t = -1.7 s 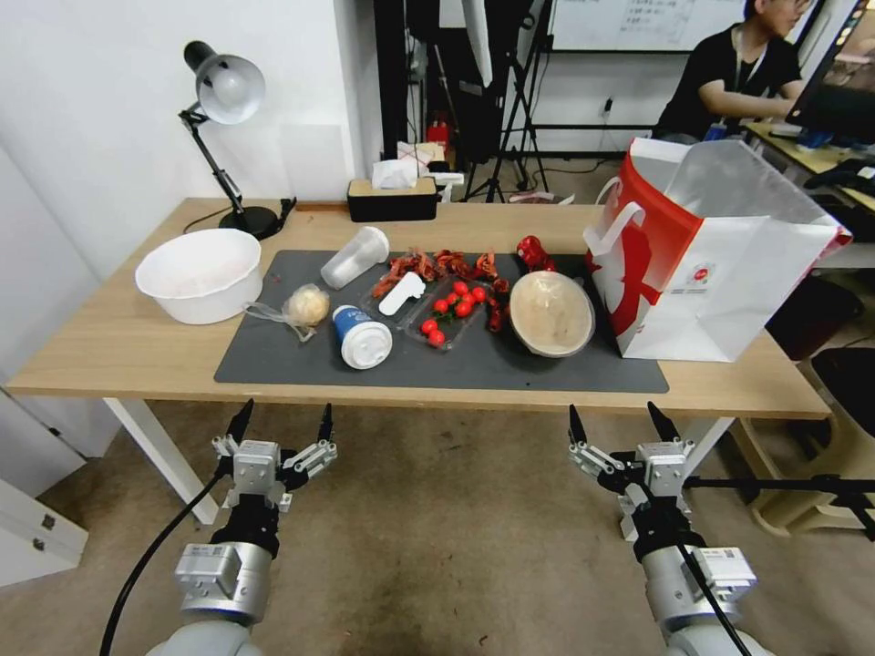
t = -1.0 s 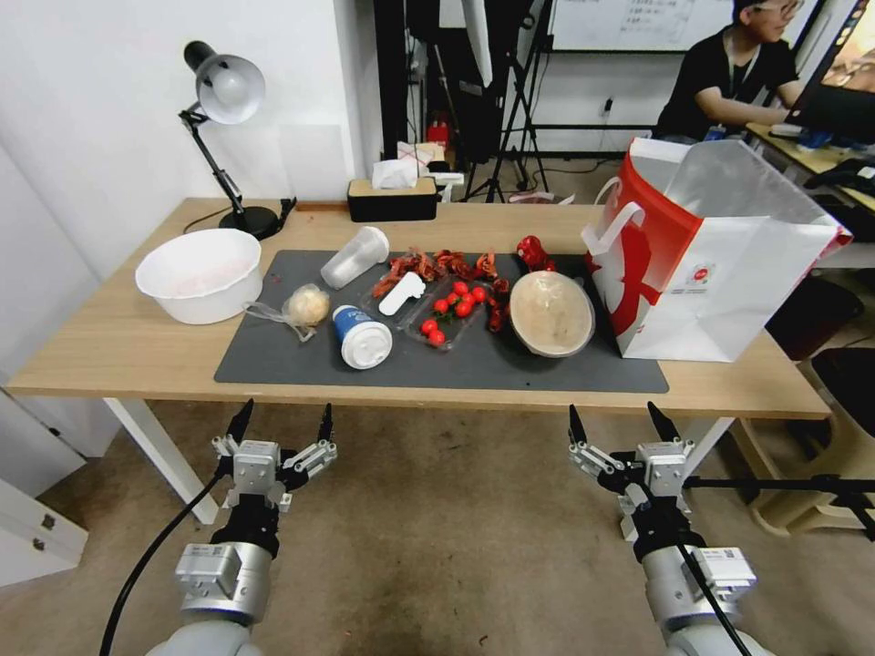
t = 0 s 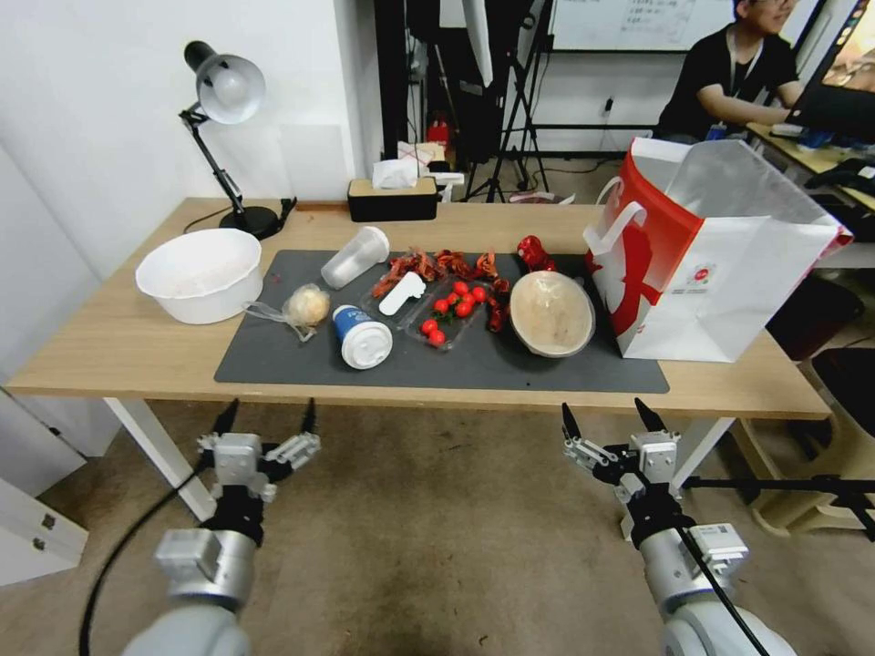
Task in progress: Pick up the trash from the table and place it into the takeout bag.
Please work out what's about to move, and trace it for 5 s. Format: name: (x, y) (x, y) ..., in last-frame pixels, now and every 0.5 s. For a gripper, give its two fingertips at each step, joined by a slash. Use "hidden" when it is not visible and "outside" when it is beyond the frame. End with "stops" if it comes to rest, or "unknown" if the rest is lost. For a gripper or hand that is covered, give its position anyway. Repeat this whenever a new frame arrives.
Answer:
beige paper bowl: (551, 314) (551, 314) (551, 314) (551, 314) (551, 314) (551, 314) (557, 301) (568, 280) (602, 236) (718, 125) (767, 115)
robot's left gripper: (246, 401)/(320, 402) (214, 399)/(282, 390) (225, 399)/(292, 394) (227, 397)/(293, 393) (242, 389)/(306, 388) (242, 390)/(307, 390) stops
robot's right gripper: (640, 399)/(568, 403) (638, 394)/(567, 400) (636, 393)/(566, 399) (619, 370)/(579, 343) (597, 369)/(570, 332) (575, 363)/(557, 324) (562, 350)/(555, 333) (575, 338)/(575, 338) (604, 309)/(603, 309) (718, 190)/(717, 190) (836, 152)/(817, 149)

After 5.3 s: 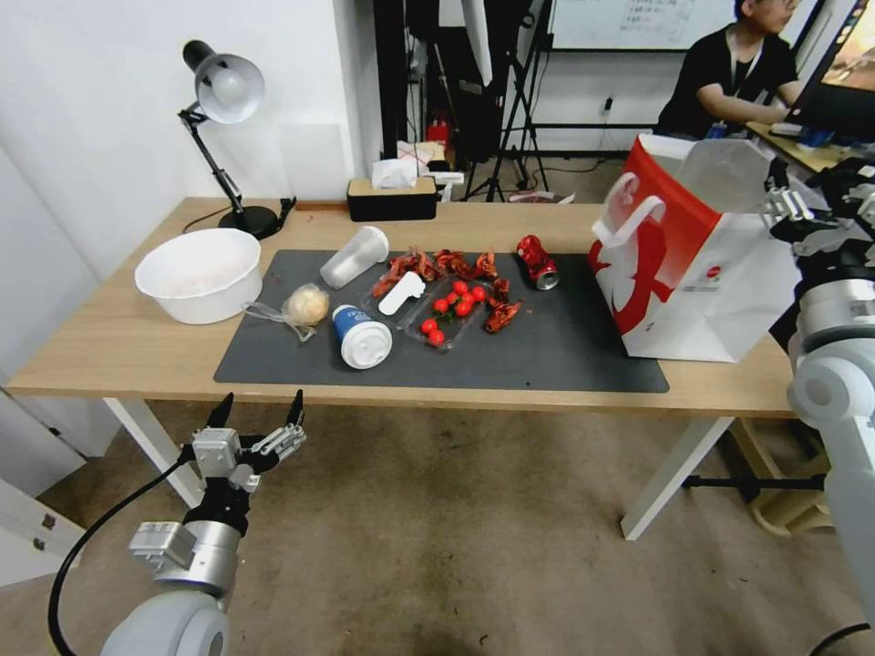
robot's right gripper: (836, 165)/(788, 157) (816, 185)/(735, 172) (766, 241)/(688, 232) (736, 309)/(659, 304) (701, 399)/(630, 395) (688, 401)/(617, 399) (662, 404)/(594, 405) (629, 368)/(564, 374) (597, 329)/(535, 338) (584, 307)/(526, 312) (579, 278)/(525, 278)

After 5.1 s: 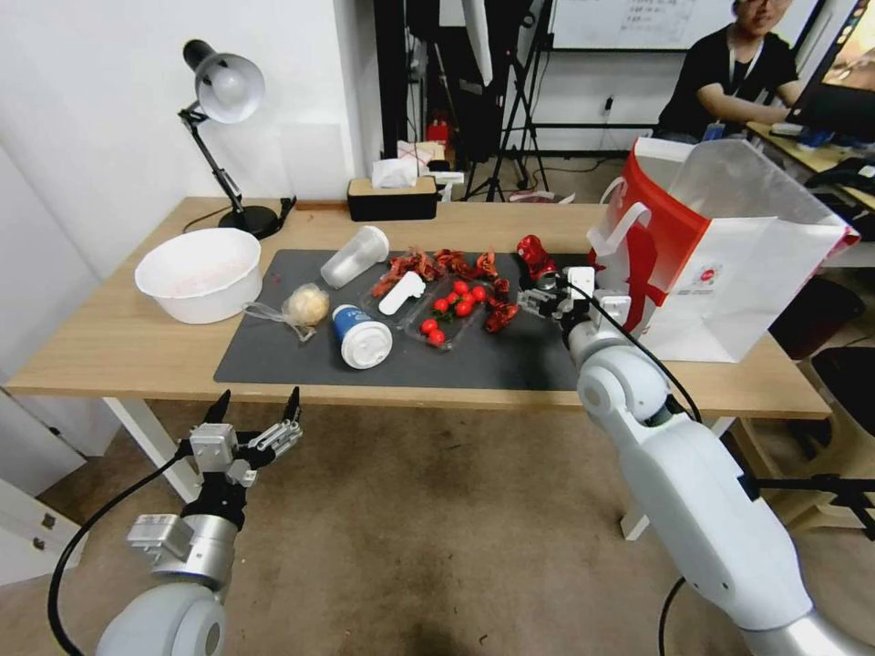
crushed red can: (537, 262) (537, 262) (537, 262) (537, 262) (537, 262) (537, 262) (537, 262) (542, 260) (548, 258) (554, 256) (600, 206)
robot's right gripper: (577, 276)/(522, 276) (579, 266)/(527, 265) (581, 264)/(529, 264) (577, 264)/(527, 265) (570, 262)/(522, 263) (570, 265)/(523, 267) (568, 269)/(522, 271) (557, 274)/(526, 275) (555, 276)/(529, 276) (574, 269)/(544, 272) (599, 274)/(567, 278)

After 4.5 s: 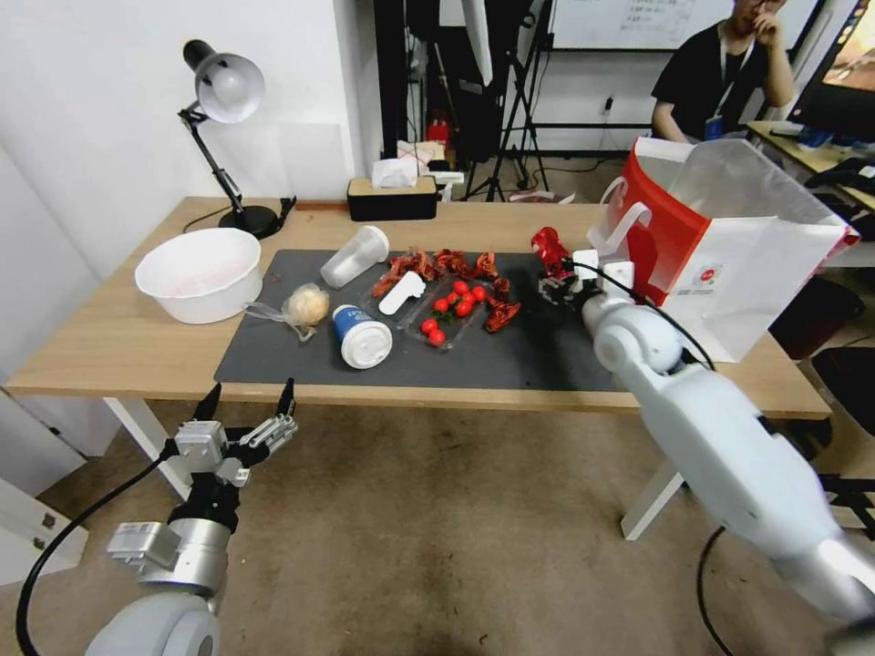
crushed red can: (554, 256) (600, 206) (645, 156) (710, 212) hidden hidden hidden hidden hidden hidden hidden
robot's left gripper: (222, 386)/(291, 381) (225, 385)/(295, 381) (223, 387)/(293, 382) (226, 387)/(295, 382) (224, 387)/(294, 382) (224, 386)/(294, 382) (226, 386)/(295, 382) (229, 388)/(297, 384) (234, 386)/(301, 383) (277, 361)/(335, 351) (323, 340)/(379, 329)
robot's right gripper: (574, 269)/(544, 272) (599, 274)/(567, 278) (663, 170)/(621, 178) (812, 132)/(743, 131) (800, 145)/(718, 144) (725, 194)/(647, 202) (722, 296)/(648, 300) (699, 389)/(631, 384) (691, 401)/(624, 396) stops

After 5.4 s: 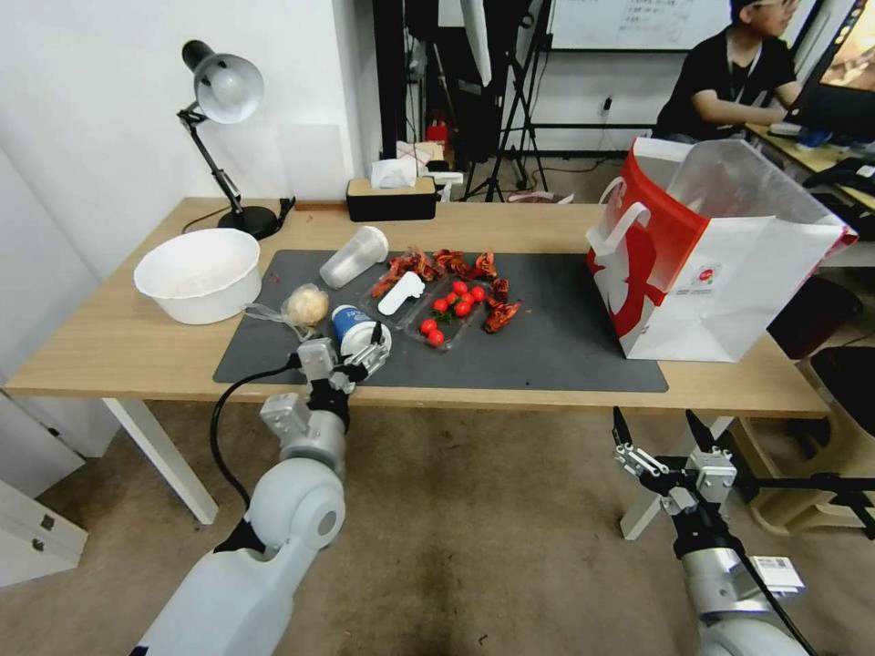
blue paper cup with white lid: (361, 336) (359, 336) (357, 335) (349, 335) (344, 338) (400, 259) (455, 181) (580, 130) (686, 132) (706, 155) hidden
robot's left gripper: (324, 335)/(380, 323) (336, 343)/(390, 326) (335, 346)/(389, 329) (339, 350)/(379, 337) (337, 352)/(374, 340) (343, 311)/(380, 301) (414, 202)/(452, 202) (541, 148)/(582, 159) (635, 138)/(681, 152) (696, 154)/(723, 191) (681, 142)/(718, 196)
robot's right gripper: (689, 410)/(619, 406) (692, 416)/(621, 412) (693, 417)/(621, 414) (691, 418)/(621, 415) (681, 409)/(611, 407) (679, 408)/(609, 407) (676, 412)/(605, 411) (679, 419)/(607, 418) (679, 419)/(607, 418) (666, 420)/(597, 422) (663, 423)/(594, 425)

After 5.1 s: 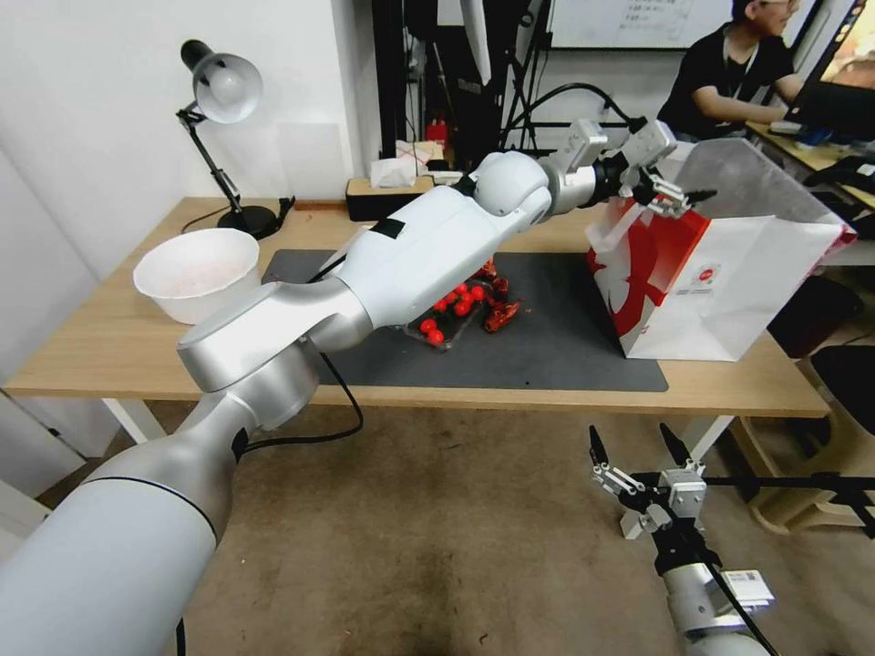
robot's left gripper: (679, 137)/(717, 191) (579, 141)/(638, 162) (517, 163)/(577, 177) (467, 189)/(527, 197) (373, 239)/(433, 243) (300, 317)/(362, 314) (277, 374)/(343, 368) (270, 406)/(338, 401) (273, 409)/(340, 403) (272, 344)/(335, 339) (288, 283)/(344, 281)
robot's right gripper: (663, 423)/(594, 426) (664, 427)/(596, 430) (665, 429)/(596, 432) (656, 440)/(587, 445) (649, 439)/(581, 444) (648, 434)/(581, 439) (650, 430)/(582, 435) (655, 419)/(586, 424) stops

